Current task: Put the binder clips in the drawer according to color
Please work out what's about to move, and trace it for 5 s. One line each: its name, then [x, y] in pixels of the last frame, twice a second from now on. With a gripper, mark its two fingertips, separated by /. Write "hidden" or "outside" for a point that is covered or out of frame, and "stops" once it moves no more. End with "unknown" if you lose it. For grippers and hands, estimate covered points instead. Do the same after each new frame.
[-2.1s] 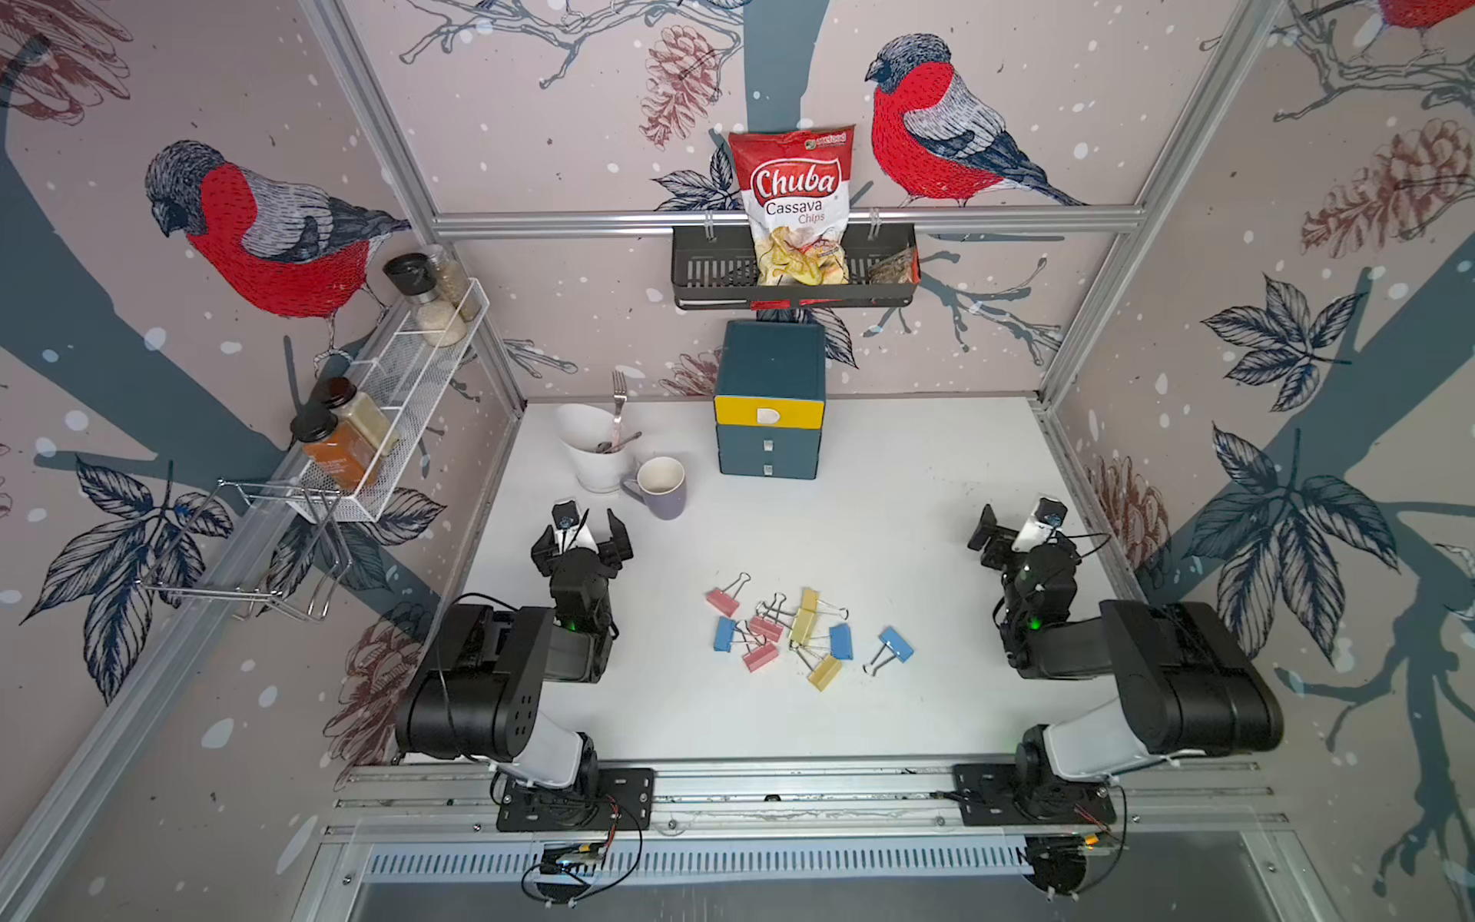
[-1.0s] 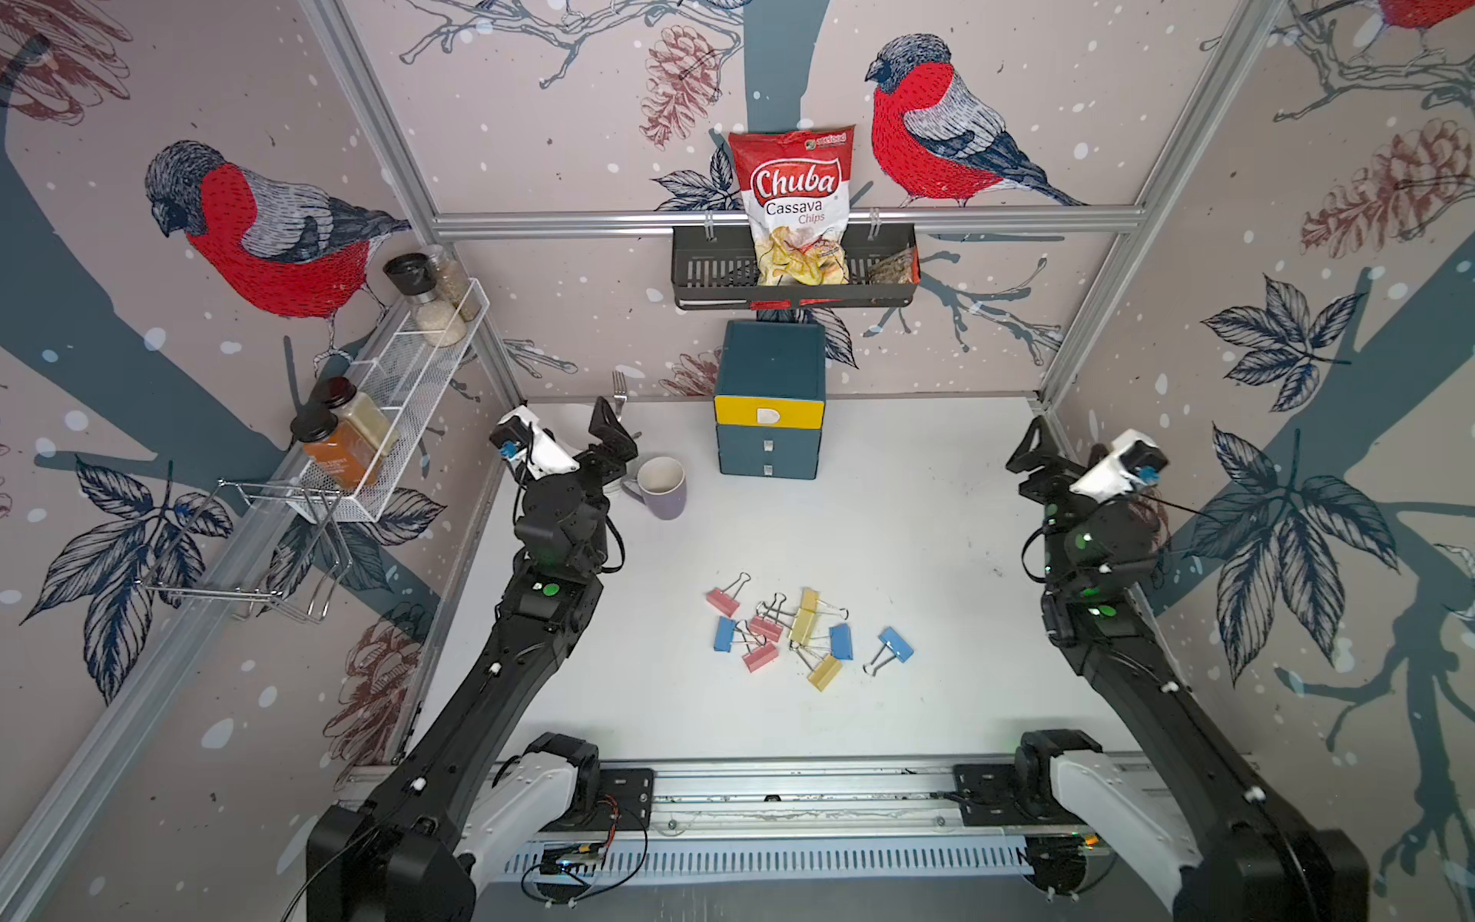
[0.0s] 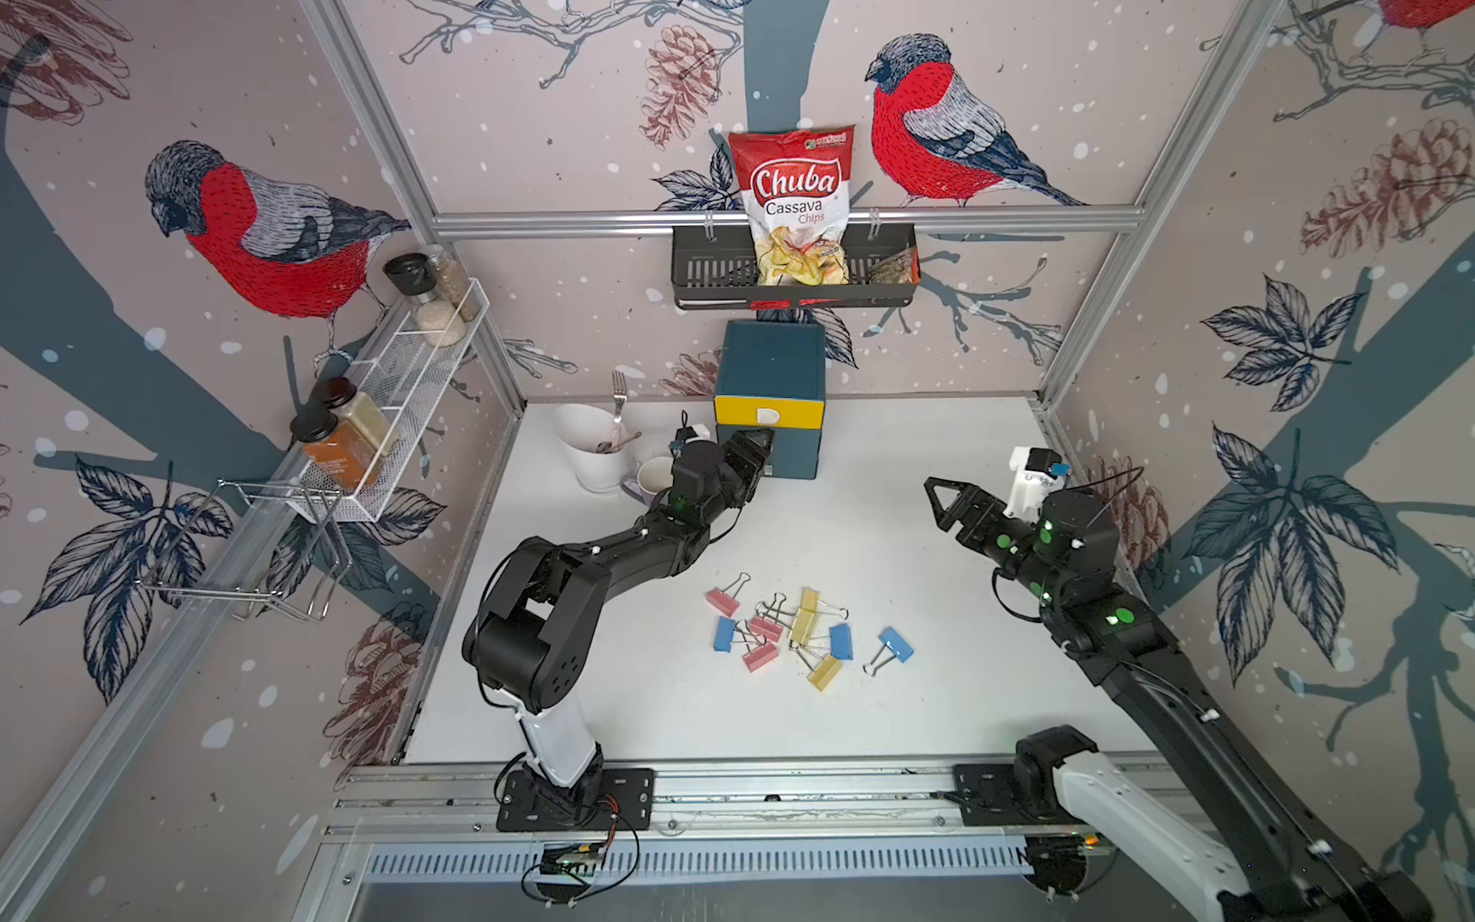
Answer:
robot's left gripper: [762, 461]/[773, 432] [768, 434]/[772, 407] [764, 428]/[767, 405] [766, 421]/[767, 404] [762, 424]/[763, 409] [761, 448]/[762, 434] [757, 474]/[759, 459] [757, 490]/[760, 475] [752, 507]/[762, 476] [713, 547]/[744, 522] [680, 571]/[719, 550]
robot's right gripper: [928, 481]/[961, 499] [924, 488]/[958, 506] [923, 488]/[957, 506] [922, 489]/[955, 507] [920, 494]/[953, 511] [913, 499]/[946, 515] [902, 511]/[937, 525] [886, 537]/[925, 550] [881, 579]/[924, 602] [883, 617]/[927, 654] [884, 629]/[927, 666]

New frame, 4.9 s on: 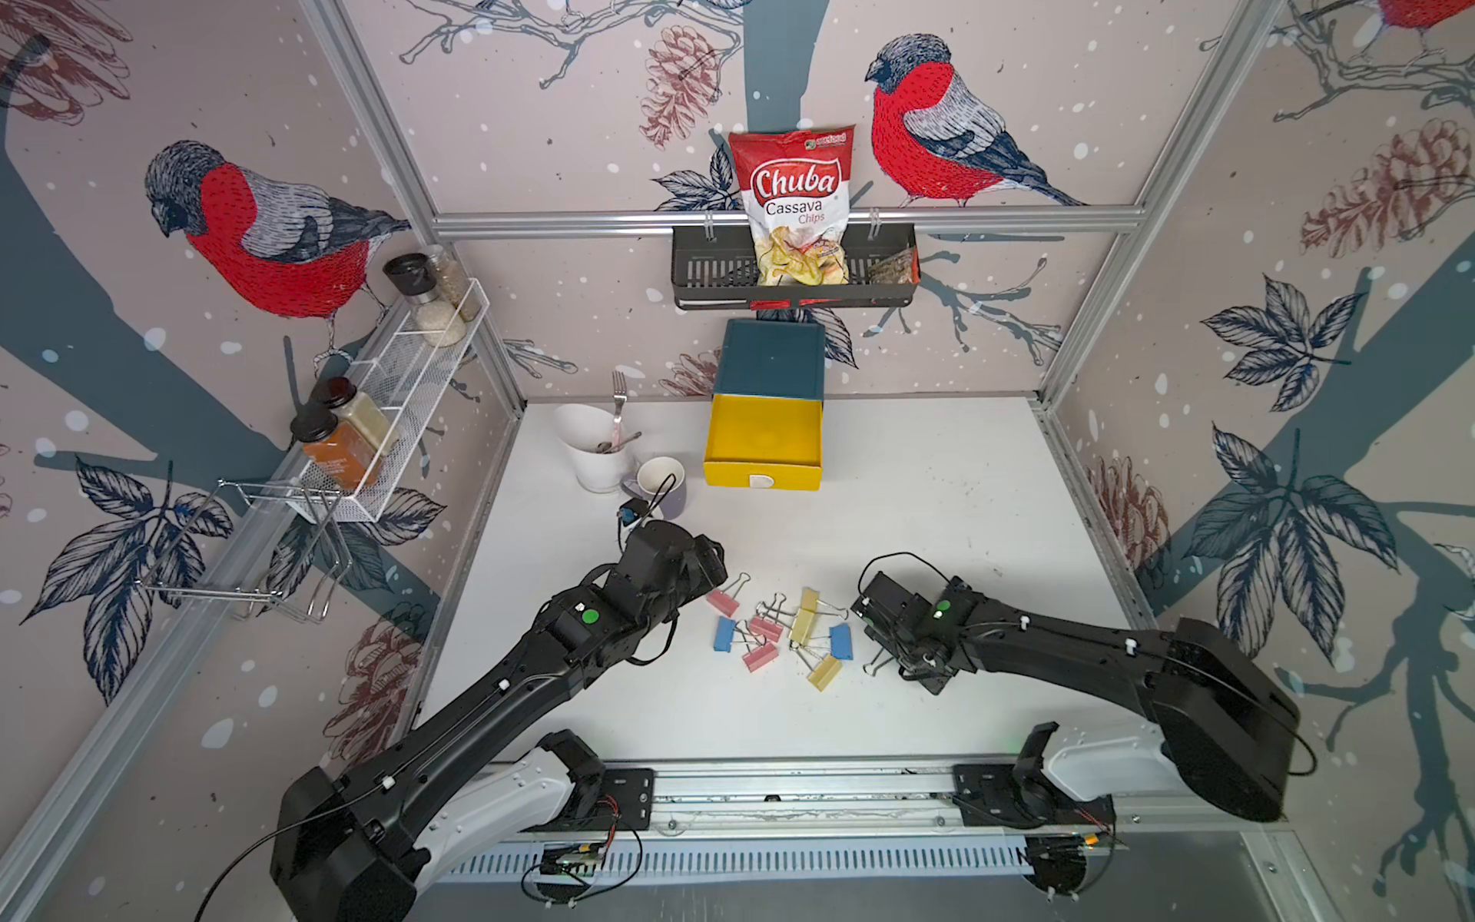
blue binder clip: [892, 648] [892, 648] [888, 641] [853, 533] hidden [786, 433] stops
robot's left gripper: [683, 569]/[721, 548] [680, 572]/[718, 553] [679, 575]/[716, 556] [677, 602]/[713, 583] [690, 651]/[722, 624] [709, 660]/[730, 629] [708, 661]/[724, 625] [712, 657]/[726, 619] [705, 661]/[719, 621] [713, 651]/[726, 610] [702, 632]/[730, 600]
robot's right gripper: [885, 627]/[926, 664] [885, 629]/[923, 663] [886, 619]/[912, 644] [864, 514]/[892, 534] [799, 374]/[830, 385] [777, 400]/[806, 405] [762, 389]/[810, 398] [826, 432]/[879, 441] [862, 491]/[917, 502] [864, 507]/[918, 518] [865, 514]/[919, 525]

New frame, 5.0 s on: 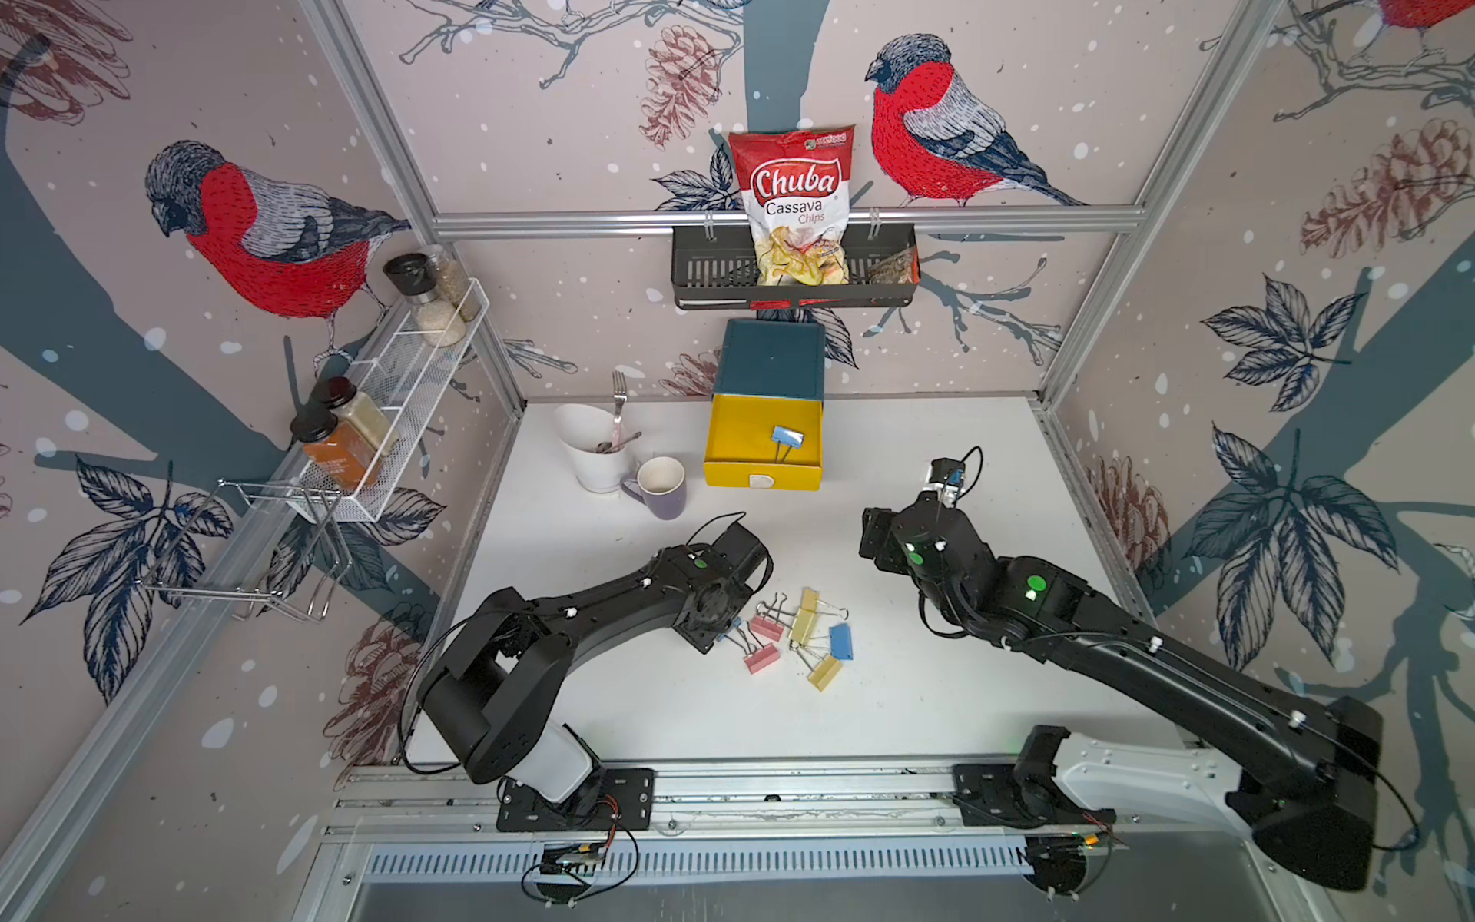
robot's left gripper: [705, 633]/[731, 599] [705, 639]/[745, 613] [699, 643]/[737, 618] [699, 643]/[724, 624] [723, 596]/[747, 574] [736, 426]/[758, 403] [742, 432]/[766, 407] [731, 429]/[760, 398] [713, 486]/[750, 460] [712, 552]/[744, 536] [715, 570]/[746, 554]
robot's right gripper: [865, 513]/[918, 524] [863, 517]/[916, 527] [863, 518]/[916, 529] [859, 527]/[911, 537] [853, 581]/[897, 601] [861, 590]/[898, 625] [861, 585]/[892, 631] [854, 596]/[876, 652] [852, 609]/[867, 665] [839, 612]/[851, 662] [831, 611]/[840, 654]

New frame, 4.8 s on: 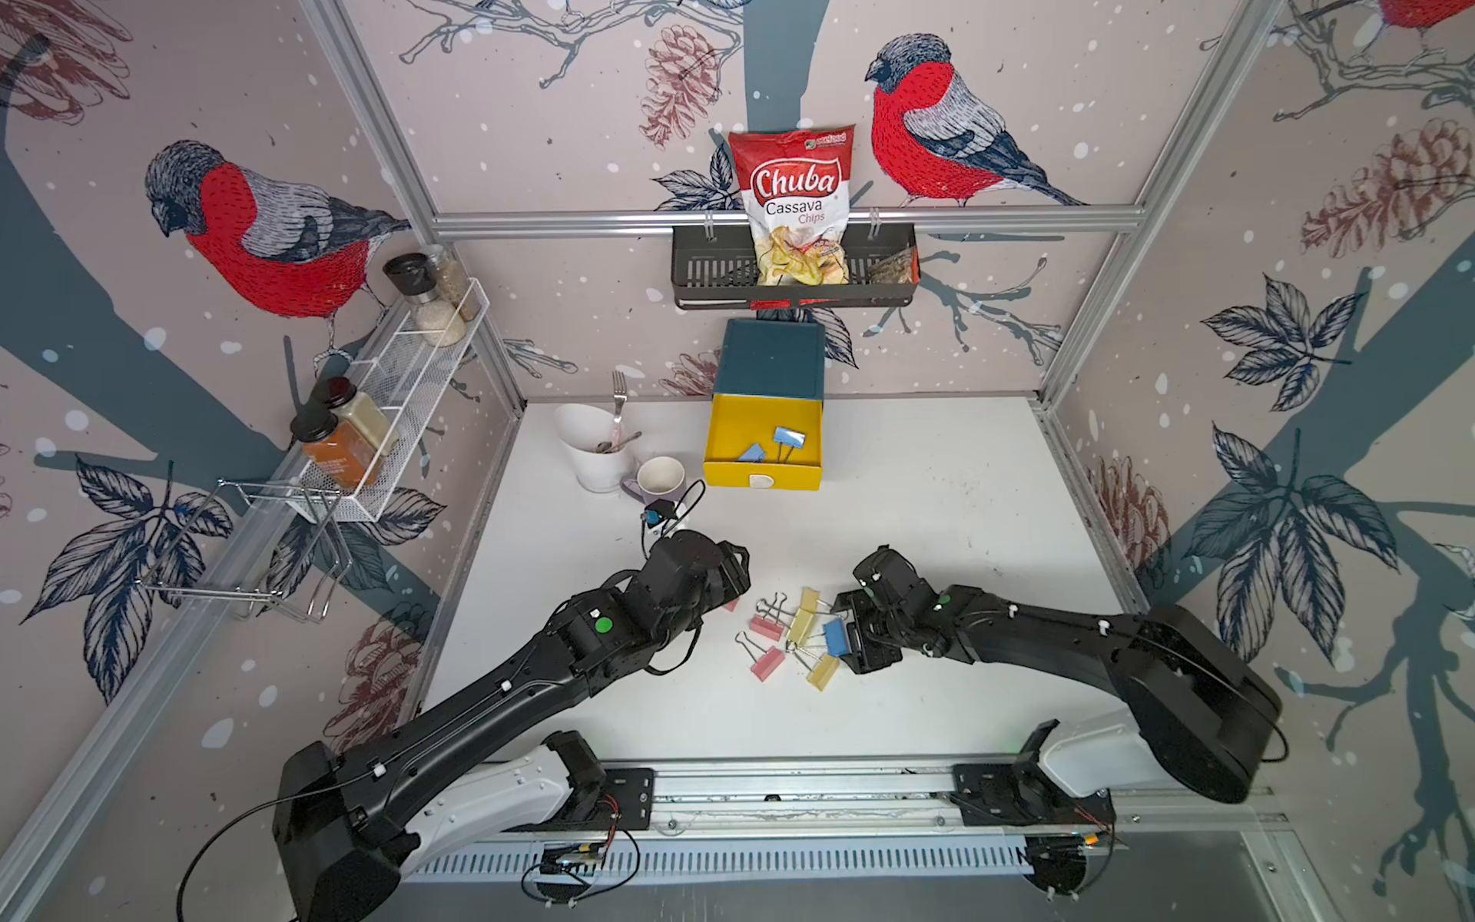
blue binder clip: [832, 638] [828, 634] [837, 626] [850, 574] [824, 478] [797, 431] hidden hidden [795, 431] [797, 422] [795, 413]
robot's left gripper: [715, 568]/[746, 553] [714, 567]/[745, 552] [714, 573]/[744, 558] [714, 606]/[746, 589] [728, 640]/[760, 626] [742, 658]/[775, 641] [736, 647]/[768, 628] [714, 641]/[745, 620] [694, 633]/[723, 612] stops
robot's right gripper: [835, 613]/[845, 657] [830, 615]/[838, 652] [842, 617]/[850, 650] [870, 563]/[881, 595] [832, 431]/[857, 450] [784, 398]/[813, 408] [765, 405]/[806, 415] [756, 437]/[794, 442] [777, 477]/[800, 483] [773, 460]/[786, 464] [773, 429]/[783, 433]

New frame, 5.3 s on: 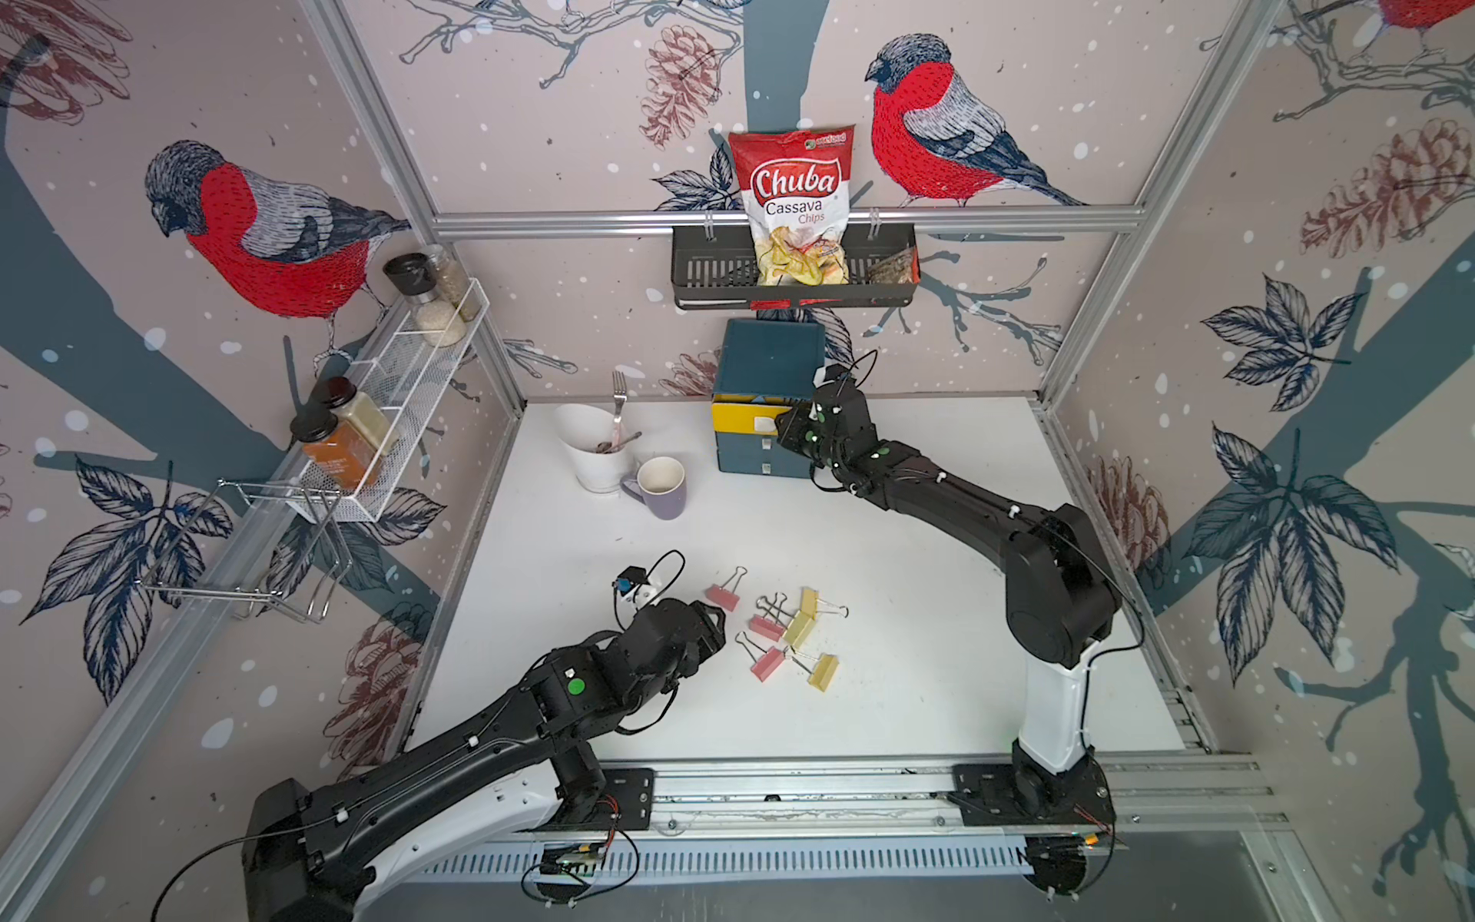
robot's left gripper: [693, 634]/[722, 613] [694, 633]/[723, 613] [693, 632]/[722, 611] [690, 629]/[720, 607] [686, 631]/[716, 610] [683, 633]/[711, 612] [681, 638]/[709, 617] [683, 635]/[712, 614] [684, 627]/[716, 607] [704, 658]/[742, 637] [739, 680]/[782, 660]
robot's right gripper: [775, 418]/[782, 422] [773, 410]/[780, 414] [782, 417]/[796, 429] [770, 449]/[778, 463] [764, 444]/[768, 459] [765, 435]/[767, 446] [769, 446]/[769, 449] [765, 486]/[765, 488] [765, 487]/[765, 489] [770, 471]/[774, 500] [833, 484]/[862, 510]

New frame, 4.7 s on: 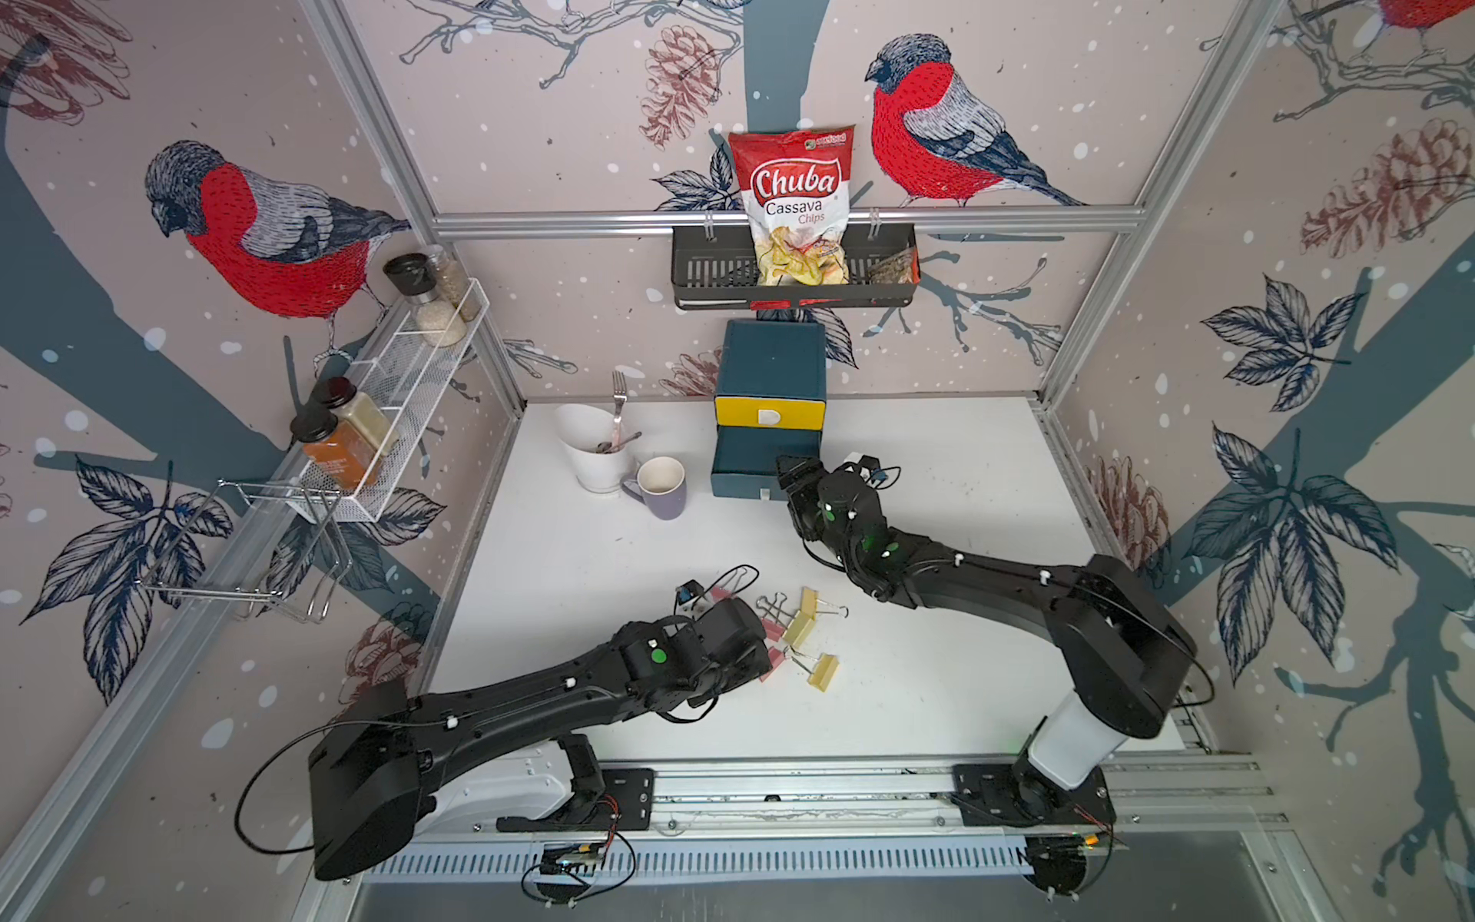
robot's left gripper: [720, 673]/[764, 650] [739, 682]/[782, 662] [750, 680]/[791, 659] [746, 678]/[773, 663] [741, 683]/[783, 653] [746, 686]/[780, 652] [739, 682]/[767, 651] [744, 674]/[765, 649] [753, 516]/[778, 496] [763, 452]/[791, 446] [747, 457]/[792, 456]
robot's right gripper: [777, 458]/[788, 489] [872, 501]/[905, 523] [894, 519]/[929, 539] [896, 527]/[931, 546] [892, 532]/[928, 550] [895, 532]/[931, 551] [895, 535]/[930, 554] [893, 535]/[928, 553] [880, 545]/[916, 559] [871, 550]/[906, 561] [868, 551]/[905, 563]

